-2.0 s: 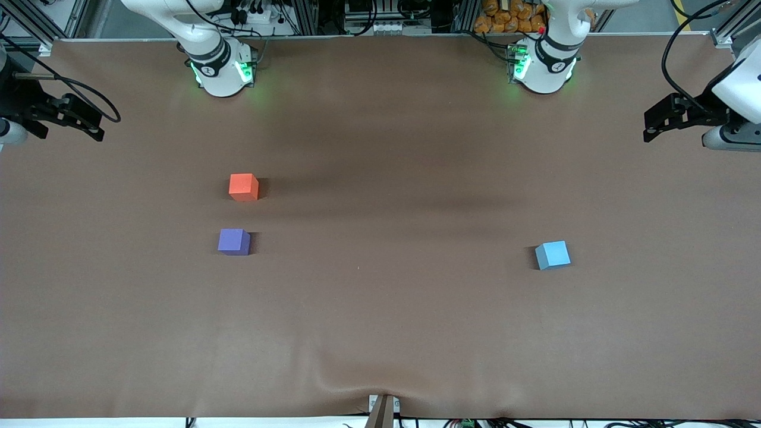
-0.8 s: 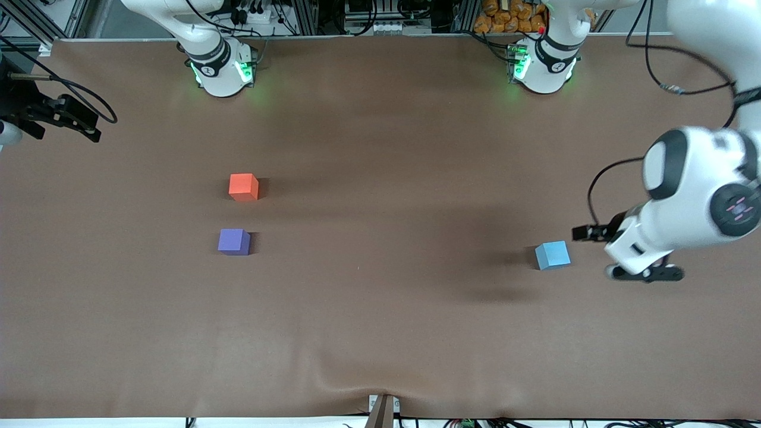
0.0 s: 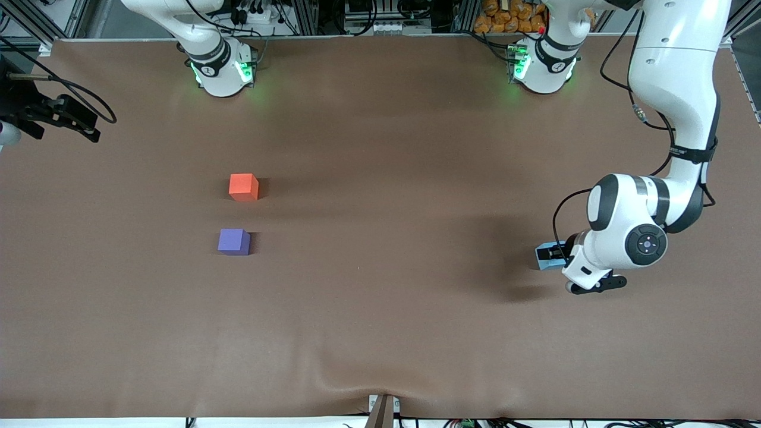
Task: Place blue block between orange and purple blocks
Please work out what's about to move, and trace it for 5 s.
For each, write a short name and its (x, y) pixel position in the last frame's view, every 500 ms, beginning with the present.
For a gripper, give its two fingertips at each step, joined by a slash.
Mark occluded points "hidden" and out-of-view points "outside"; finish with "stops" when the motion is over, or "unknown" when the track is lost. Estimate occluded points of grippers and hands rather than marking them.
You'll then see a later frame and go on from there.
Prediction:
light blue block: (553, 254) (553, 254) (557, 260) (565, 263) (567, 258) hidden hidden (352, 193) stops
robot's left gripper: (544, 253)/(576, 247) (537, 256)/(567, 250) (540, 259)/(559, 255) (571, 272)/(591, 268) (492, 234)/(512, 232) (380, 184)/(399, 182) (345, 182)/(367, 179) (360, 190)/(396, 185) (456, 208)/(497, 202) (529, 201)/(571, 198) (579, 186)/(623, 189)
robot's right gripper: (44, 135)/(96, 137) (44, 135)/(96, 137) (44, 135)/(96, 137) (44, 135)/(96, 137) (44, 135)/(96, 137) (44, 135)/(96, 138) (47, 137)/(98, 140) (47, 137)/(98, 140) (59, 148)/(109, 150) (162, 174)/(204, 166) (263, 186)/(301, 178)

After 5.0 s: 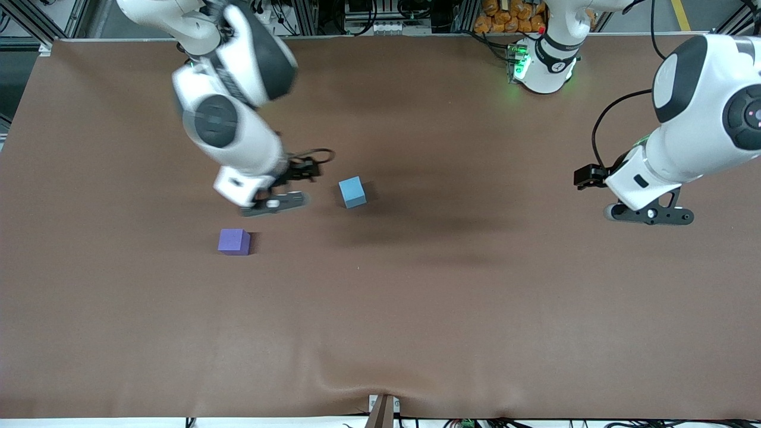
light blue block: (352, 193) hidden hidden hidden hidden (288, 212) (262, 211) (236, 209) stops
robot's left gripper: (581, 186)/(624, 189) (600, 175)/(645, 179) (630, 158)/(680, 165) (644, 144)/(697, 149) stops
robot's right gripper: (273, 186)/(310, 178) (322, 189)/(355, 180) (338, 191)/(368, 181) (343, 196)/(372, 185) (347, 199)/(364, 192) (259, 216)/(279, 211) (211, 210)/(230, 209) (217, 210)/(235, 210) (223, 214)/(241, 214) (227, 215)/(245, 215) (231, 216)/(248, 216)

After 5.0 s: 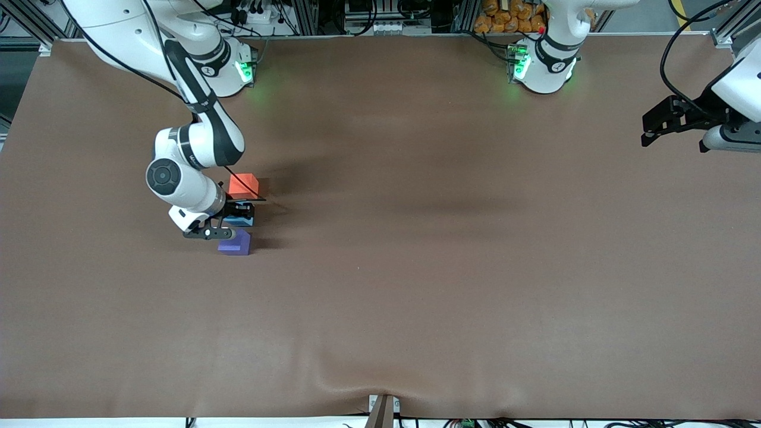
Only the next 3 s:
robot's right gripper: (231, 216)/(248, 216) (231, 217)/(248, 217) (223, 216)/(251, 217) (189, 216)/(224, 218) (83, 200)/(126, 203) (17, 151)/(67, 153) (44, 129)/(92, 131)

